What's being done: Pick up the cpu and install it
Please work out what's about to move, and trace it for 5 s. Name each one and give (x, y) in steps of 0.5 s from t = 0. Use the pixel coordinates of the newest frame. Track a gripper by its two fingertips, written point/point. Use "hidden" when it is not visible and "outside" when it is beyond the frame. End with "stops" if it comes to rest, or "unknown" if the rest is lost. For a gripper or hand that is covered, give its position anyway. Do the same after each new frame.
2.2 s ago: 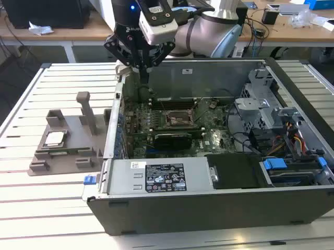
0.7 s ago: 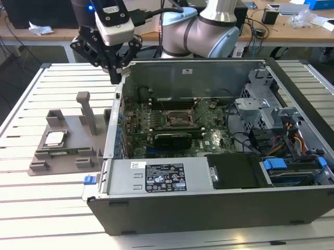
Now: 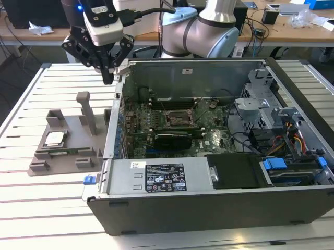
gripper: (109, 83)/(109, 83) (103, 83)/(103, 83) (96, 83)/(95, 83) (89, 83)/(89, 83) (84, 83)/(83, 83) (78, 83)/(78, 83) (73, 83)/(73, 83) (67, 84)/(66, 84) (57, 84)/(56, 84) (45, 84)/(45, 84) (36, 84)/(35, 84)

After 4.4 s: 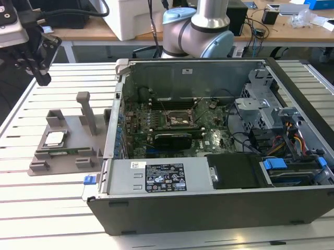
gripper: (49, 84)/(49, 84) (37, 84)/(36, 84) (32, 84)/(32, 84) (29, 83)/(28, 83) (22, 83)/(22, 83) (20, 83)/(20, 83) (20, 83)/(20, 83) (20, 83)/(20, 83) (20, 83)/(20, 83) (25, 83)/(15, 84) (30, 82)/(8, 83)

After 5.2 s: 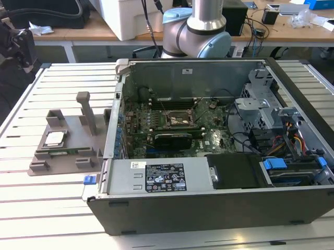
gripper: (32, 82)/(7, 83) (31, 83)/(5, 85) (32, 86)/(6, 87) (33, 88)/(8, 89) (33, 89)/(8, 90) (34, 90)/(9, 91) (35, 91)/(10, 93) (35, 92)/(11, 94) (36, 94)/(12, 96) (37, 96)/(13, 98) (39, 98)/(14, 100)

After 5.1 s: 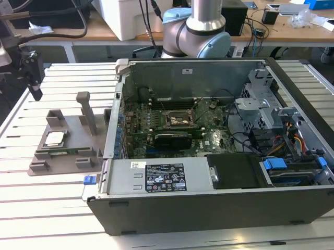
gripper: (39, 99)/(15, 100) (40, 101)/(16, 102) (42, 100)/(18, 102) (44, 100)/(21, 101) (45, 101)/(23, 103) (47, 104)/(24, 105) (48, 107)/(26, 108) (50, 109)/(28, 111) (51, 112)/(29, 113) (52, 114)/(31, 116) (53, 116)/(32, 117)

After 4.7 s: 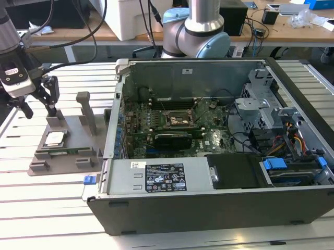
gripper: (53, 115)/(31, 116) (53, 116)/(32, 118) (55, 118)/(34, 120) (55, 120)/(34, 121) (56, 121)/(35, 123) (57, 123)/(36, 124) (58, 125)/(38, 126) (60, 127)/(40, 129) (61, 130)/(42, 132) (63, 134)/(44, 136) (64, 136)/(45, 138)

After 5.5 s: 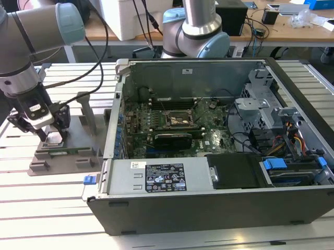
silver square CPU: (54, 139) (54, 139) (54, 139) (53, 139) (53, 138) (52, 137) (51, 136) (51, 135) (48, 131) (46, 127) (44, 125)
gripper: (63, 137)/(44, 139) (64, 138)/(45, 141) (63, 139)/(44, 141) (63, 139)/(44, 141) (62, 139)/(45, 141) (62, 139)/(45, 141) (62, 139)/(45, 141) (60, 135)/(43, 137) (58, 132)/(41, 134) (56, 127)/(38, 129) (55, 125)/(37, 127)

